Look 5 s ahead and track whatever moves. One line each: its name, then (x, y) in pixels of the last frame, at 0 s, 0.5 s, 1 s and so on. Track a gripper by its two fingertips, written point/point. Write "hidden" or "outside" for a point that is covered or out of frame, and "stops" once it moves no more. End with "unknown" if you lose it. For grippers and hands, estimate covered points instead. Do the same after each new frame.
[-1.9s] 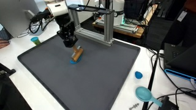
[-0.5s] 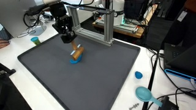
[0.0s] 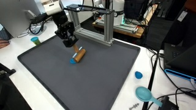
wooden roller with black grip block: (76, 50) (75, 50) (73, 48) (72, 48) (70, 47) (70, 44) (68, 28) (73, 25) (76, 28) (75, 27) (70, 20)
gripper: (70, 43)/(74, 39) (70, 43)/(73, 39) (67, 42)/(71, 38) (67, 42)/(71, 38) (65, 42)/(69, 38) (65, 39)/(69, 36) (60, 17)/(67, 15) (66, 13)/(72, 11) (69, 21)/(76, 18) (66, 19)/(74, 17) (63, 10)/(70, 10)

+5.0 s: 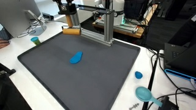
wooden roller with black grip block: (70, 20) (73, 19) (77, 18) (81, 15) (84, 14) (87, 14) (93, 13) (95, 13) (96, 14) (97, 15) (98, 15)
gripper: (63, 10)/(70, 10) (65, 9)/(72, 9) (71, 7)/(76, 8) outside/(83, 0) (78, 2)/(83, 2) (81, 3)/(86, 4) (90, 0)/(95, 1) (92, 2)/(97, 3) (91, 3)/(96, 4) (94, 4)/(99, 4) (94, 3)/(102, 4)

